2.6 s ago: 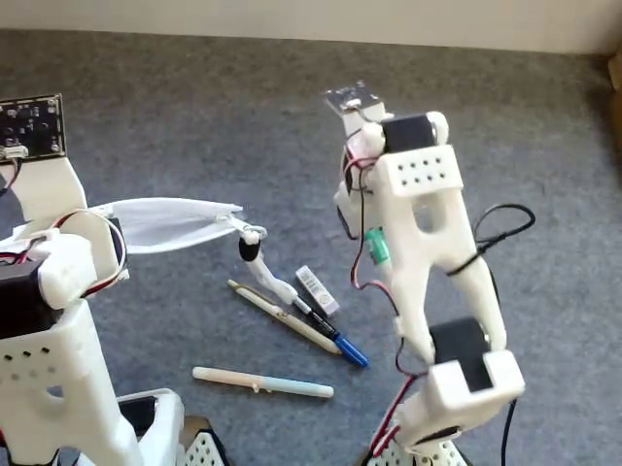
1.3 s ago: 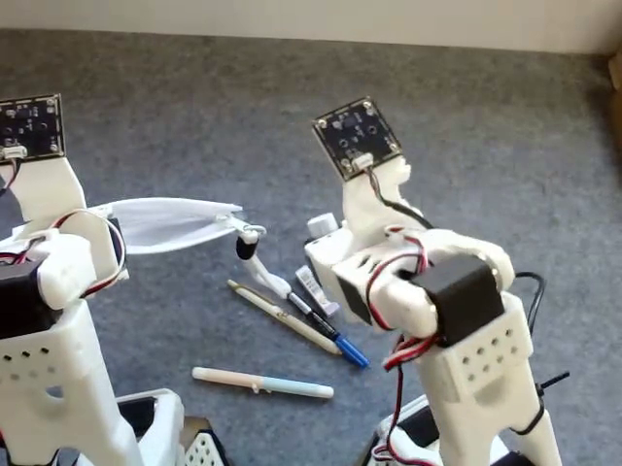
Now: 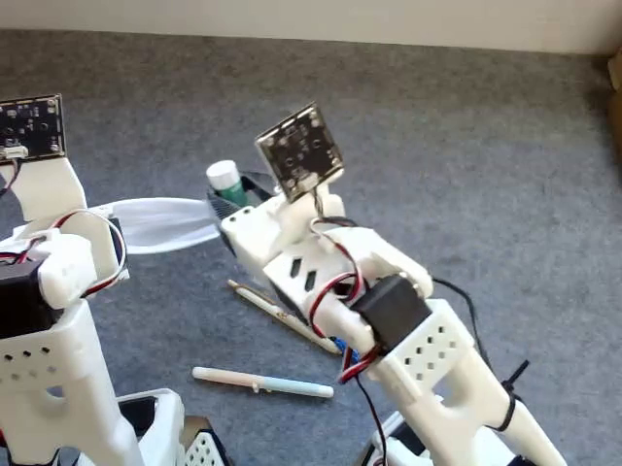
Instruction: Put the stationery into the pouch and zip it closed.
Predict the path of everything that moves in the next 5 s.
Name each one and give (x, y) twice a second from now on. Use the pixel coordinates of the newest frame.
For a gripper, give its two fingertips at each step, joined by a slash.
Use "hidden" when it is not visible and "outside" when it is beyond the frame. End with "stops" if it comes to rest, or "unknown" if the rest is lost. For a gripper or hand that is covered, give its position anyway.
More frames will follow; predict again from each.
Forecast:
green and white glue stick: (230, 192) (203, 168) (179, 170) (174, 191) (178, 216) (180, 227) (184, 233) (181, 237) (167, 231) (155, 227) (155, 228)
white mesh zipper pouch: (167, 225) (167, 225) (167, 226) (168, 229) (169, 234) (171, 237) (173, 236) (175, 235) (175, 232) stops
right gripper: (211, 190)/(241, 176) (179, 163)/(212, 147) (155, 164)/(189, 146) (152, 186)/(185, 168) (157, 212)/(188, 195) (159, 226)/(186, 205) (165, 236)/(189, 209) (183, 251)/(210, 223) (211, 268)/(239, 243) (238, 283)/(268, 261) (264, 288)/(295, 268)

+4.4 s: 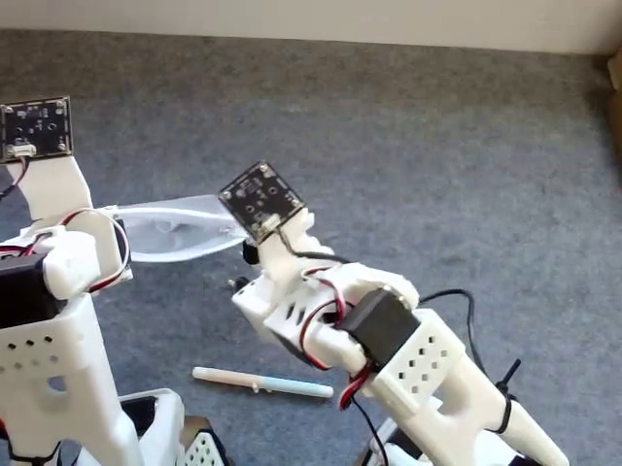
right gripper: (233, 282)/(262, 259) (259, 287)/(289, 266) (282, 292)/(313, 272) (291, 296)/(321, 276) (299, 299)/(327, 279) (302, 297)/(326, 280) (305, 295)/(325, 281) (304, 289)/(322, 277) (302, 280)/(321, 269) (298, 267)/(318, 256) (289, 233)/(313, 223)

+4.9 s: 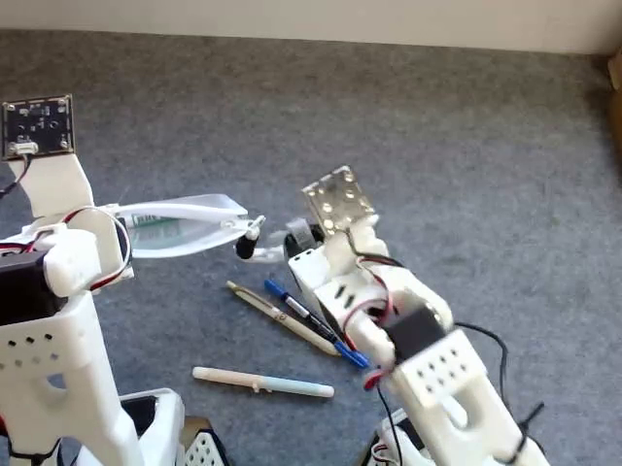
green and white glue stick: (161, 225) (157, 223) (164, 210) (170, 199) (169, 199) (168, 200) (167, 200) (167, 200) (167, 200) (157, 202) (144, 204)
white eraser with barcode: (304, 238) (309, 225) (288, 212) (265, 200) (231, 192) (198, 185) (173, 181) (178, 187) (184, 193) hidden hidden
white mesh zipper pouch: (176, 225) (171, 226) (176, 212) (181, 200) (181, 200) (181, 200) (182, 200) (182, 200) (182, 200) (174, 201) (165, 201)
left gripper: (115, 230)/(115, 221) (110, 228)/(110, 219) (116, 210)/(115, 202) (121, 196)/(120, 187) (121, 196)/(120, 187) (121, 196)/(120, 187) (121, 196)/(120, 187) (121, 196)/(120, 187) (121, 196)/(120, 187) (112, 199)/(110, 190) (101, 203)/(99, 194)
right gripper: (289, 236)/(312, 226) (293, 221)/(317, 211) (269, 205)/(297, 192) (244, 191)/(275, 176) (211, 186)/(240, 170) (179, 180)/(206, 165) (154, 176)/(179, 159) (161, 175)/(188, 153) (169, 175)/(196, 148) (190, 170)/(218, 143) (215, 164)/(245, 138)

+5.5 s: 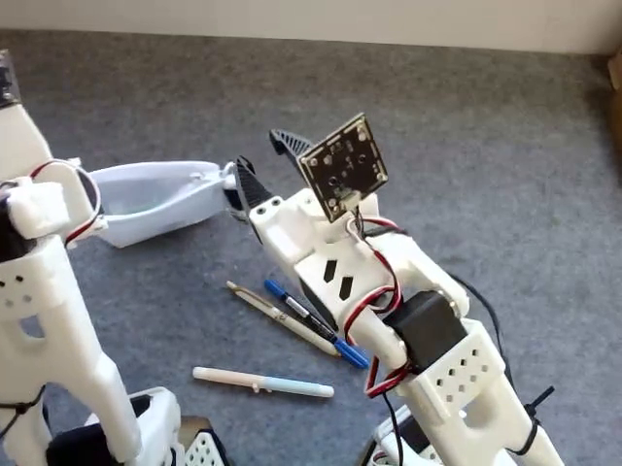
green and white glue stick: (131, 206) (124, 211) (117, 217) (117, 217) (117, 217) (117, 217) (117, 218) (119, 218) (140, 212) (188, 208) (193, 207)
white eraser with barcode: hidden hidden (145, 207) (145, 207) (145, 207) (145, 207) (145, 208) (147, 209) (168, 209) (217, 208) (222, 207)
blue and black marker: (318, 323) (318, 323) (318, 323) (318, 323) hidden (316, 324) (317, 310) (320, 290) (328, 251) (329, 219) (330, 207)
white mesh zipper pouch: (155, 202) (145, 207) (134, 212) (134, 212) (134, 213) (134, 213) (133, 214) (137, 213) (165, 205) (204, 202) (202, 206)
left gripper: (90, 207)/(87, 198) (82, 216)/(79, 208) (74, 226)/(70, 217) (74, 226)/(70, 217) (74, 226)/(70, 217) (74, 226)/(70, 217) (73, 228)/(69, 219) (78, 226)/(74, 218) (106, 213)/(104, 204) (142, 205)/(142, 196) (140, 208)/(140, 199)
right gripper: (240, 157)/(271, 133) (249, 202)/(281, 179) (259, 247)/(292, 225) (281, 290)/(311, 270) (291, 314)/(315, 294) (293, 314)/(305, 303) (294, 295)/(306, 286) (298, 271)/(311, 263) (312, 223)/(326, 217) (316, 183)/(330, 181) (319, 172)/(334, 169)

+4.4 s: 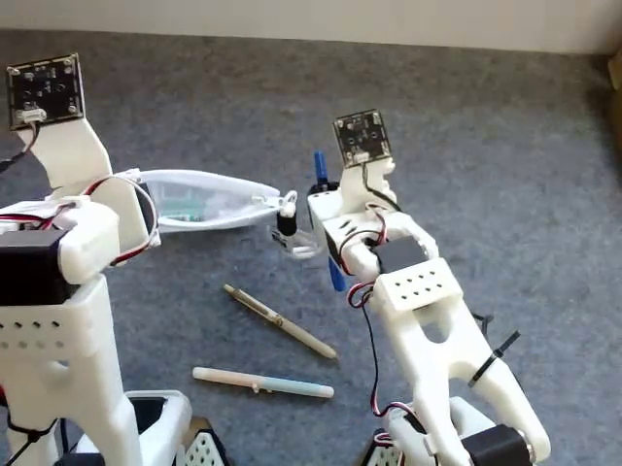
blue and black marker: (328, 221) (331, 212) (324, 190) (303, 207) (286, 190) (269, 172) (252, 155) (239, 167) (227, 178) (220, 184) (222, 183)
white mesh zipper pouch: (204, 201) (203, 206) (197, 206) (195, 208) (195, 208) (194, 208) (193, 209) (193, 206) (193, 203) stops
left gripper: (142, 204)/(142, 195) (142, 208)/(142, 199) (134, 208)/(134, 199) (132, 212)/(132, 203) stops
right gripper: (315, 185)/(329, 183) (320, 176)/(334, 173) (314, 159)/(330, 153) (291, 179)/(310, 172) (275, 165)/(298, 158) (259, 151)/(286, 143) (243, 137)/(274, 129) (224, 149)/(249, 140) (205, 162)/(224, 151) (193, 170)/(209, 158) (193, 172)/(208, 158)

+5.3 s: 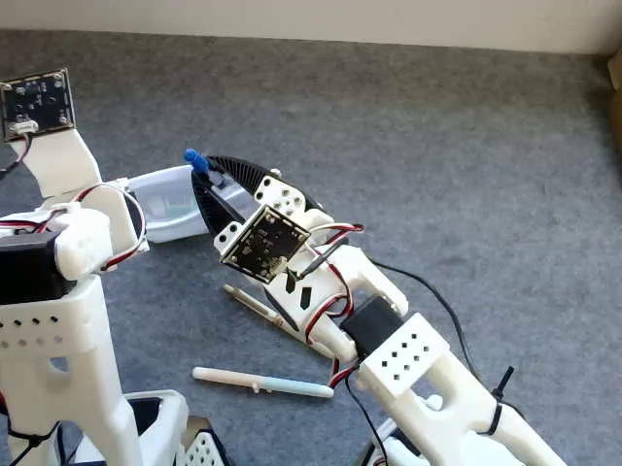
blue and black marker: (222, 183) (210, 191) hidden hidden hidden hidden hidden hidden hidden hidden hidden
white mesh zipper pouch: (193, 201) (192, 207) (190, 208) (178, 205) (157, 200) (136, 196) (117, 196) (97, 196) stops
left gripper: (130, 213)/(130, 204) (129, 215)/(129, 206) (126, 215)/(126, 206) (112, 216)/(110, 207) (88, 218)/(85, 209) (67, 219)/(63, 210) (49, 220)/(44, 212) (31, 221)/(26, 213) stops
right gripper: (193, 172)/(208, 158) (201, 171)/(230, 131) (205, 168)/(237, 124) (219, 183)/(252, 140) (241, 220)/(276, 182) (251, 252)/(287, 218) (245, 279)/(278, 247) (239, 305)/(269, 276) (247, 318)/(271, 292) (254, 321)/(273, 300) (259, 317)/(271, 304)

